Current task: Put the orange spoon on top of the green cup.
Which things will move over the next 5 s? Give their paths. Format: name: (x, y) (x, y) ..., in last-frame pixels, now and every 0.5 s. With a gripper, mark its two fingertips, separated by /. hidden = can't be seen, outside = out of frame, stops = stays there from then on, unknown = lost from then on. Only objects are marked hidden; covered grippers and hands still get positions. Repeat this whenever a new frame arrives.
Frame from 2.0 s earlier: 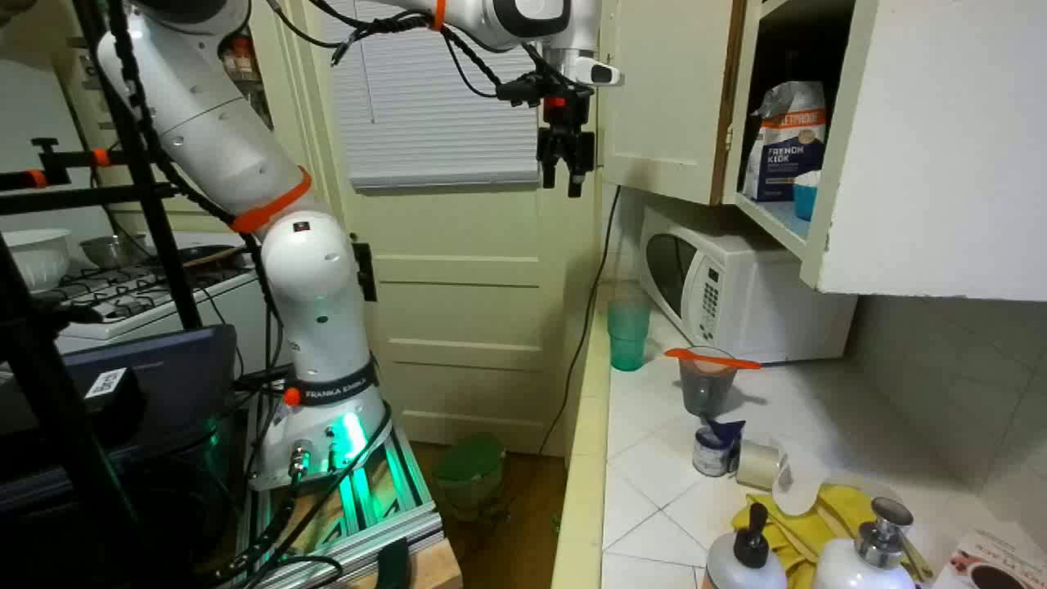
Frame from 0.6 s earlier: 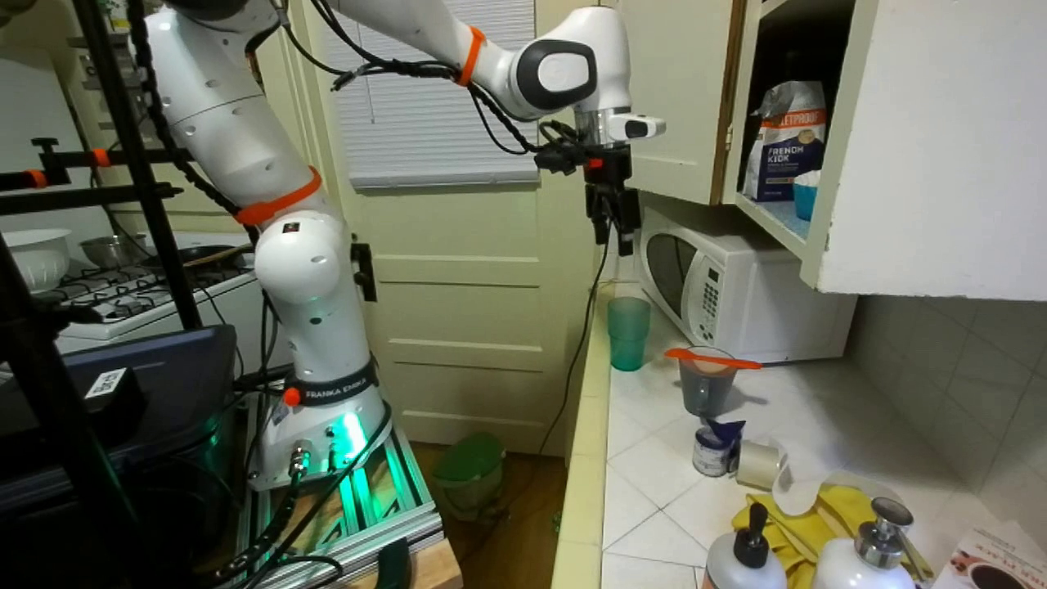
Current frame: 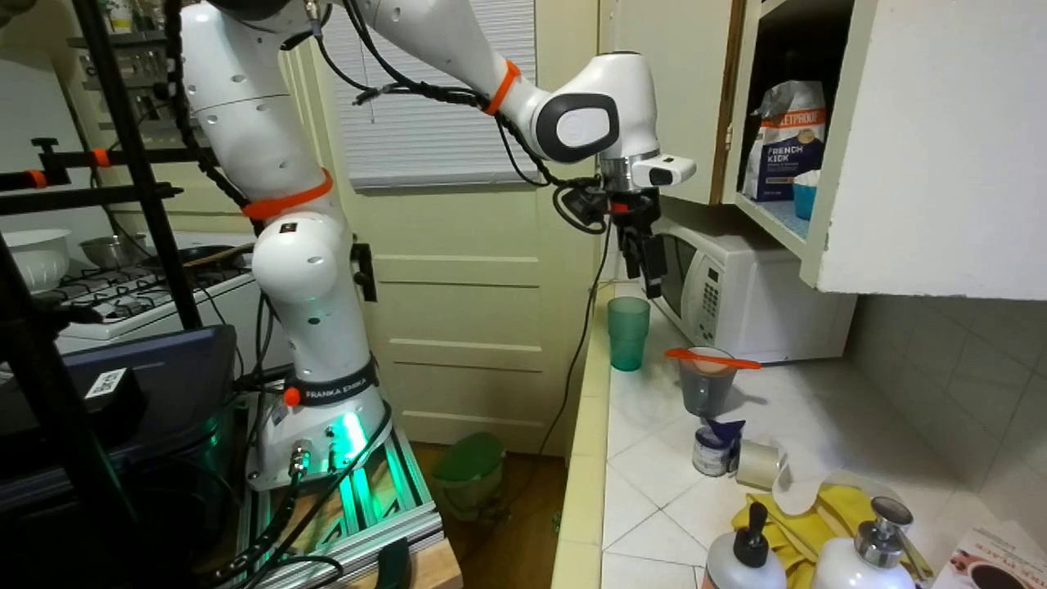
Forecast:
gripper: (654, 297)/(635, 279) (656, 302)/(638, 283) (678, 335)/(664, 312) (696, 354)/(683, 328) (705, 362)/(693, 334) (709, 368)/(696, 340) (707, 368)/(699, 352) (711, 371)/(697, 344) (708, 370)/(701, 357) (709, 367)/(706, 362) (707, 350)/(704, 345)

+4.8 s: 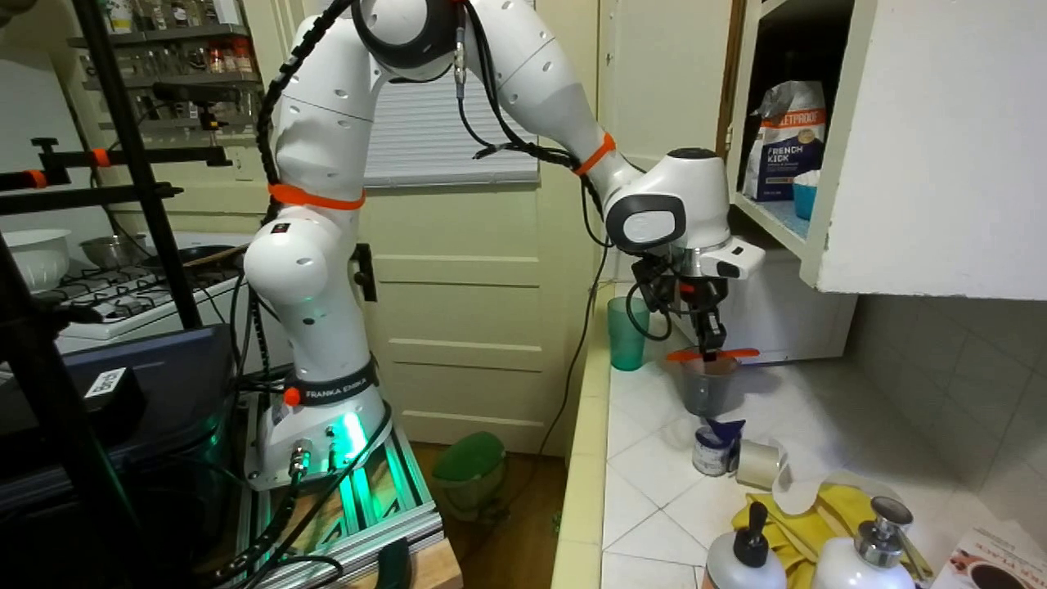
orange spoon: (712, 355) (695, 324) (669, 304) (646, 291) (636, 293) (631, 298) stops
gripper: (709, 361)/(707, 356) (692, 329)/(690, 324) (662, 303)/(660, 299) (646, 296)/(644, 292) (634, 298)/(632, 294) (629, 304)/(628, 301) (628, 308)/(626, 304) (628, 308)/(626, 304) (631, 313)/(623, 297) (633, 311)/(623, 289) (638, 299)/(627, 277)

